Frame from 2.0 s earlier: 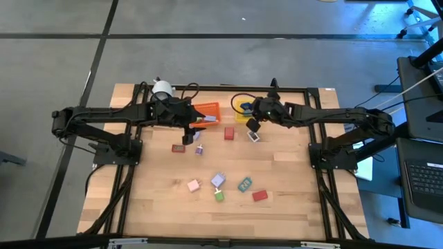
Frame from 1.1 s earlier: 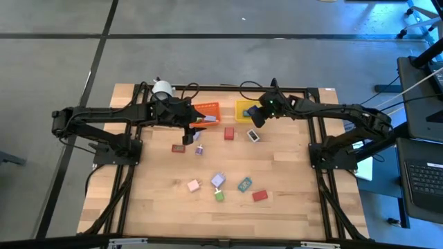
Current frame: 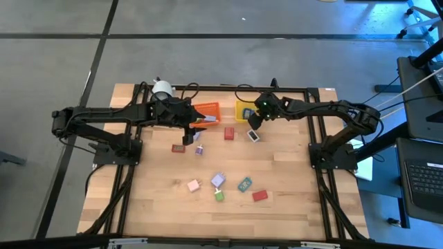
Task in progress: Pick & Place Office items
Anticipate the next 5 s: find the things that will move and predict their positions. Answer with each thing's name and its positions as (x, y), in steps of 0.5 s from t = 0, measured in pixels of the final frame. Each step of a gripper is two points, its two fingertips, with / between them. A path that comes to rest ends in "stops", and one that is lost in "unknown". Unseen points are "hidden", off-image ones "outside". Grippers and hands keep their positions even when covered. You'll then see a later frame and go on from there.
robot's right gripper: (250, 117)/(256, 112) (248, 108)/(255, 102) (254, 114)/(261, 107) (255, 128)/(261, 121) (260, 137)/(266, 131) (259, 139)/(265, 133) (253, 139)/(259, 133) (252, 140)/(259, 134) (250, 143)/(256, 137) stops

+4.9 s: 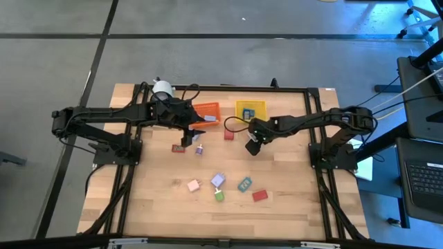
black and white eraser: (253, 136) (253, 136) (253, 135) (253, 135) (253, 135) (253, 135) (254, 129) (254, 119) (253, 112) (251, 112) (249, 112)
robot's right gripper: (250, 145)/(257, 138) (251, 141)/(258, 134) (252, 140)/(259, 133) (251, 141)/(259, 134) (252, 144)/(259, 137) (254, 142)/(258, 138) (253, 142)/(257, 138) (253, 133)/(257, 130) (255, 114)/(259, 111) (252, 113)/(256, 111) (250, 116)/(255, 113)

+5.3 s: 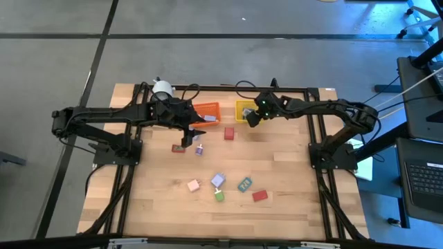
robot's right gripper: (248, 116)/(255, 112) (249, 112)/(255, 108) (253, 111)/(255, 109) (255, 130)/(257, 128) (259, 154)/(260, 151) (267, 185)/(268, 182) (271, 195)/(272, 187) (266, 199)/(268, 188) (269, 201)/(270, 190) (267, 199)/(267, 188) (264, 201)/(264, 190)

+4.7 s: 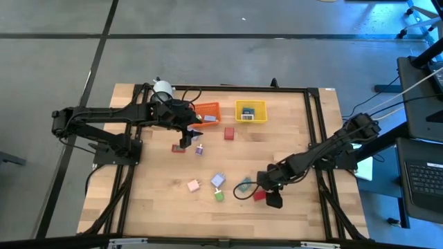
robot's left gripper: (202, 124)/(203, 133) (202, 124)/(203, 133) (204, 130)/(204, 140) stops

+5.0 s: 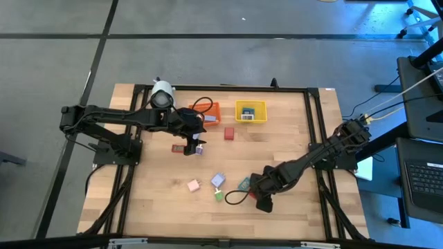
red rectangular eraser: (254, 194) (254, 194) hidden hidden hidden hidden hidden hidden hidden (252, 134) (247, 121)
robot's left gripper: (206, 132)/(206, 142) (206, 132)/(206, 142) (206, 133)/(206, 142) (206, 133)/(206, 143) (206, 134)/(205, 144) (206, 135)/(205, 144) (206, 136)/(205, 145) (206, 135)/(206, 144) (207, 134)/(206, 144) (217, 123)/(218, 133) (210, 119)/(211, 129)
robot's right gripper: (259, 200)/(262, 188) (258, 199)/(262, 188) (258, 200)/(262, 189) (257, 200)/(261, 189) (255, 202)/(259, 190) (256, 205)/(260, 193) (257, 199)/(259, 193) (255, 192)/(257, 186) (254, 176)/(257, 169) (250, 137)/(255, 132) (245, 126)/(250, 121)

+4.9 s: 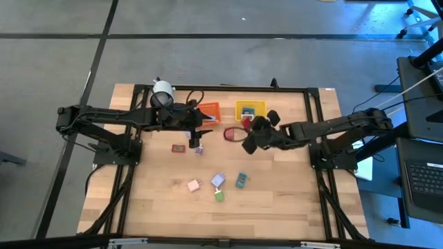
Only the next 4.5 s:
red rectangular eraser: (247, 124) (247, 112) (248, 101) (251, 106) (252, 109) (254, 110) stops
robot's left gripper: (212, 119)/(212, 130) (206, 117)/(207, 128) (205, 118)/(206, 129) (204, 118)/(205, 129) (204, 118)/(205, 128) (203, 119)/(204, 129) (203, 120)/(204, 131) (198, 120)/(199, 130) (192, 133)/(192, 142) (194, 137)/(193, 147)
robot's right gripper: (245, 129)/(249, 123) (245, 117)/(250, 112) (246, 106)/(251, 102) (249, 111)/(253, 107) (250, 114)/(255, 110) (250, 115)/(255, 111) (249, 114)/(256, 108) (247, 108)/(251, 103) (248, 120)/(252, 113) (248, 137)/(253, 128)

